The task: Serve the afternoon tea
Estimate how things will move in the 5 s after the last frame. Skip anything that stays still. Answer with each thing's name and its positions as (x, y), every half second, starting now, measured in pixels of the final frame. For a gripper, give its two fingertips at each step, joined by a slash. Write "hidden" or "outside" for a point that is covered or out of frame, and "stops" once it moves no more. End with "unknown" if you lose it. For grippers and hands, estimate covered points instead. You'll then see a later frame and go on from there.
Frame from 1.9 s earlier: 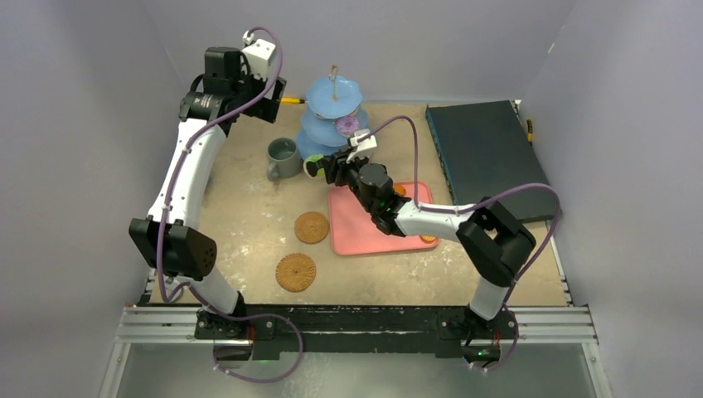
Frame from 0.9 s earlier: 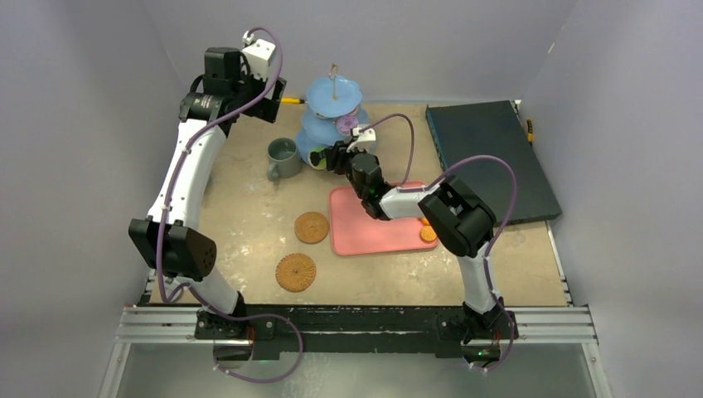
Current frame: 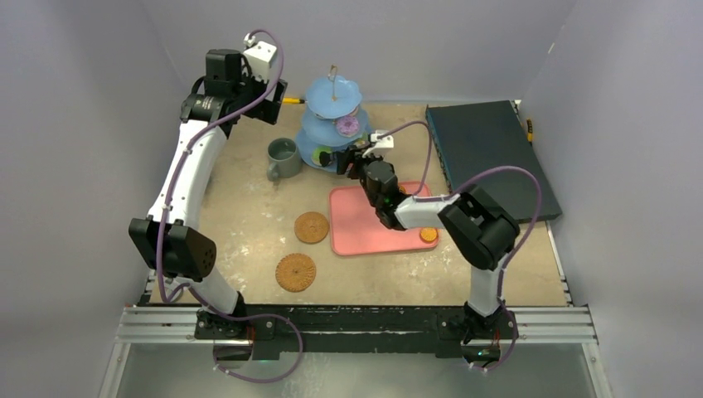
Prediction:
black-tipped tongs: (347, 161) (377, 174) (396, 179) (404, 185) (403, 187) (405, 176) (403, 162) (403, 175) (402, 186) stops
robot's right gripper: (338, 151)/(358, 150) (369, 165)/(389, 166) (397, 171)/(417, 175) (398, 178)/(419, 181) (398, 177)/(416, 179) (400, 177)/(414, 178) (394, 130)/(406, 131) (397, 166)/(410, 166) (394, 178)/(412, 179) stops

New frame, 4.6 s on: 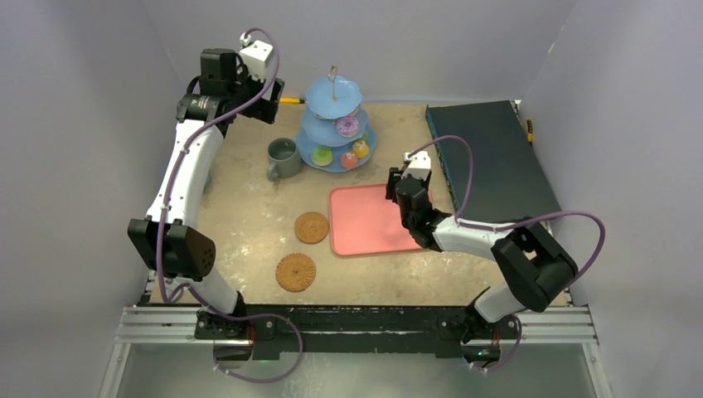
black-tipped tongs: (401, 188) (401, 188) (400, 188) (398, 187) (399, 187) (401, 186) (391, 148) (368, 113) (354, 100) (353, 98) (385, 130)
robot's right gripper: (393, 178)/(412, 178) (393, 178)/(410, 179) (392, 177)/(408, 178) (389, 178)/(407, 178) (390, 179)/(405, 179) (393, 179)/(406, 179) (382, 136)/(395, 136) (359, 95)/(373, 94) (345, 87)/(361, 85) (343, 87)/(362, 84) (381, 115)/(401, 113)

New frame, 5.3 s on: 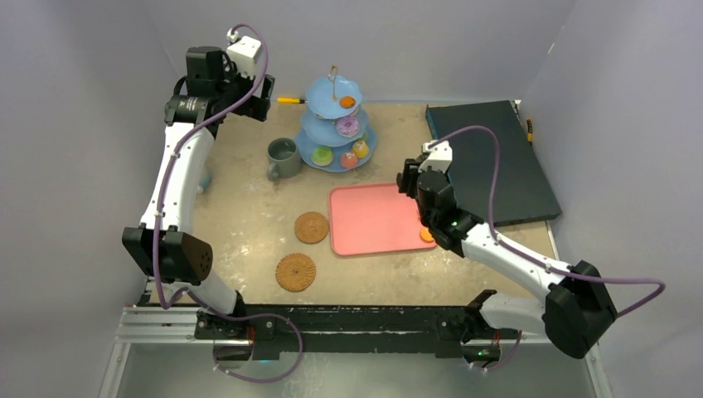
orange fish-shaped pastry: hidden (425, 217) hidden (416, 220) (415, 220) (412, 221) (410, 222) hidden hidden hidden hidden
black-tipped tongs: (413, 180) (421, 197) (425, 204) (419, 204) (417, 204) (415, 205) (414, 207) (411, 187) (380, 130) (344, 103) (333, 104)
robot's right gripper: (406, 169)/(425, 169) (417, 188)/(436, 190) (419, 197)/(437, 200) (414, 194)/(430, 197) (402, 192)/(418, 194) (407, 197)/(424, 199) (407, 200)/(425, 202) (410, 196)/(422, 197) (376, 99)/(389, 99) (333, 92)/(346, 89) (317, 89)/(329, 85)

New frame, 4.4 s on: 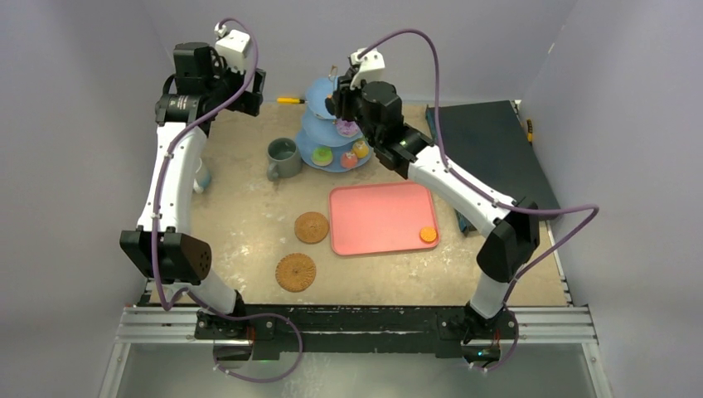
orange fish-shaped pastry: hidden hidden hidden (299, 124) hidden (321, 128) (324, 131) stops
black-tipped tongs: (346, 102) (335, 104) (324, 109) (313, 127) (321, 133) (329, 135) (332, 139) (355, 152) (394, 183) (416, 210) (423, 219)
robot's right gripper: (337, 91)/(349, 88) (320, 86)/(332, 82) (314, 98)/(326, 94) (302, 119)/(314, 114) (314, 123)/(324, 119) (323, 124)/(334, 121) (322, 127)/(337, 124) (336, 129)/(354, 126) (391, 176)/(408, 178) (412, 210)/(428, 214) (420, 212)/(437, 217)

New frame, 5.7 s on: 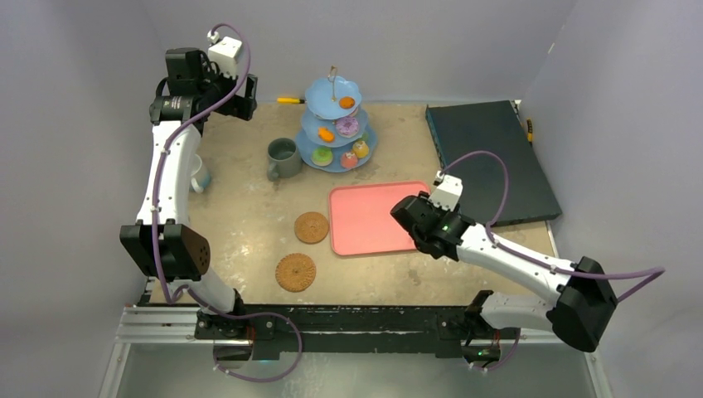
black-tipped tongs: (418, 220) (403, 209) (391, 196) (407, 203) (411, 206) (408, 207) (402, 168) (380, 108) (361, 79) (348, 76) (347, 80)
robot's right gripper: (421, 215)/(438, 220) (398, 203)/(413, 207) (384, 188)/(401, 191) (409, 196)/(427, 200) (409, 199)/(428, 204) (406, 201)/(422, 205) (400, 177)/(414, 179) (375, 77)/(390, 79) (352, 71)/(366, 69) (341, 65)/(357, 62) (339, 75)/(358, 71)

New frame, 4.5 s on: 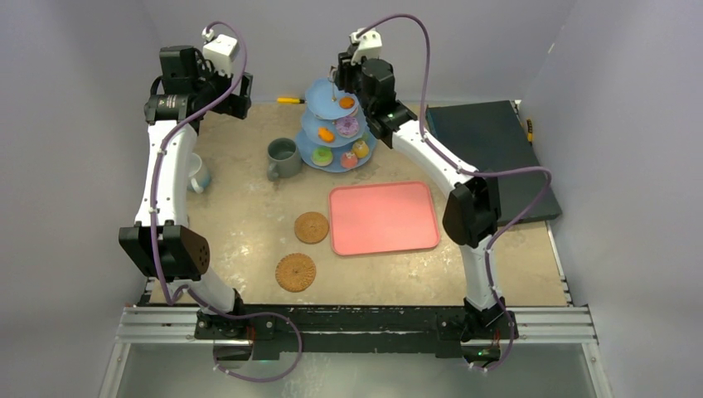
black-tipped tongs: (348, 76) (347, 80) (376, 71) (381, 130) (385, 190) (383, 201) (388, 206) (392, 207) (392, 207) (393, 206) (411, 194)
pink tray: (383, 219) (383, 219) (383, 219) (383, 219) (383, 219) (383, 219) (383, 219) (383, 219) (383, 219) (385, 218) (402, 208)
robot's left gripper: (215, 90)/(250, 103) (214, 90)/(249, 103) (213, 90)/(249, 103) (212, 89)/(248, 102) (213, 91)/(248, 104) (213, 92)/(248, 105) (211, 91)/(247, 104) (210, 91)/(246, 104) (209, 92)/(246, 105) (211, 100)/(246, 113) (211, 105)/(246, 118)
robot's right gripper: (341, 65)/(357, 62) (339, 75)/(358, 71) (365, 60)/(385, 58) (381, 150)/(396, 147) (381, 199)/(394, 195) (375, 201)/(387, 196) (381, 212)/(393, 207) (376, 209)/(401, 199) (321, 210)/(337, 200) (329, 214)/(333, 212) (351, 206)/(353, 205)

